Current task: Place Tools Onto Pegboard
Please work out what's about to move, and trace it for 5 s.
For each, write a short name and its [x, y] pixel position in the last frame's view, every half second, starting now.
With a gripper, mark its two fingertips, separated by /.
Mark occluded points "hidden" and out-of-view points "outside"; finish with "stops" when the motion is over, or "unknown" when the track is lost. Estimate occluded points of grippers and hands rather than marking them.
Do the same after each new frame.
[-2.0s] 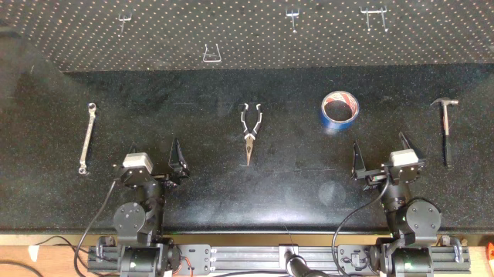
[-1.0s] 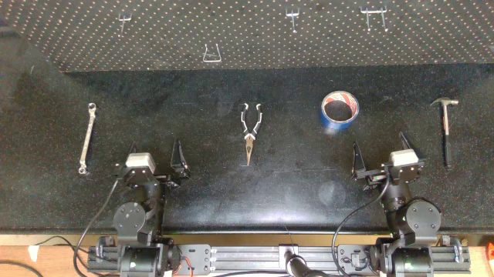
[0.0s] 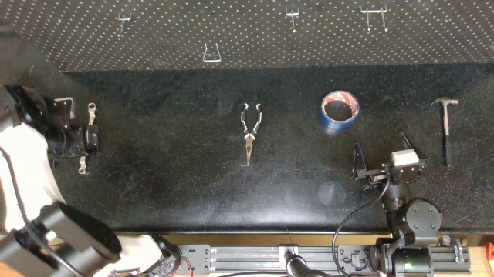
silver ring wrench: [88, 138] [88, 138] [77, 129] [48, 107] [91, 83] [128, 73] [130, 70] [138, 42] stops
left gripper: [63, 140]/[100, 139] [74, 143]/[97, 143] [73, 135]/[82, 135] [48, 116]/[56, 116] [90, 97]/[97, 96] [127, 87]/[134, 86] [130, 82]/[137, 82] [148, 100]/[182, 98] [221, 128]/[254, 128] [237, 122]/[268, 122] [238, 121]/[268, 122]

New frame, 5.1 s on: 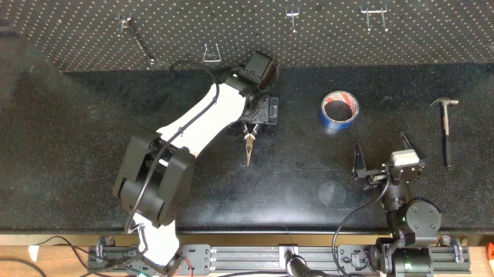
needle-nose pliers: [250, 132] [250, 132] [250, 132] [250, 132] [251, 131] [215, 63] [203, 38] hidden hidden [211, 52] [211, 52]
left gripper: [238, 121]/[269, 122] [238, 122]/[268, 123] [239, 122]/[267, 123] [243, 122]/[260, 123] [243, 122]/[260, 123] [205, 55]/[222, 52] [191, 28]/[208, 22] [198, 44]/[216, 38] [177, 75]/[204, 70] [140, 129]/[179, 125] [144, 141]/[187, 142]

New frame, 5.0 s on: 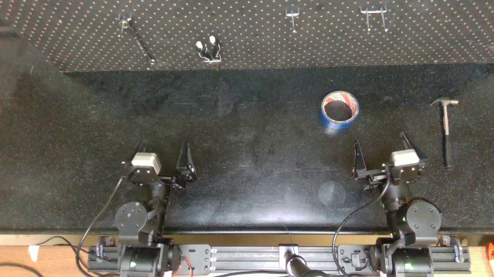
blue tape roll: [340, 110] [340, 110] [331, 89] [322, 68] [313, 50] [306, 42] [298, 34] [292, 28] stops
small claw hammer: [446, 129] [446, 129] [446, 129] [446, 129] [446, 129] [446, 129] [446, 129] [446, 129] [448, 120] [436, 76] [378, 43]
right gripper: [356, 140]/[402, 132] [356, 140]/[402, 132] [336, 114]/[369, 107] [316, 89]/[335, 83] [309, 73]/[318, 69] [352, 98]/[370, 95] [396, 122]/[422, 121] [433, 141]/[461, 142] [442, 133]/[451, 133] [432, 94]/[440, 94] [372, 85]/[389, 86]

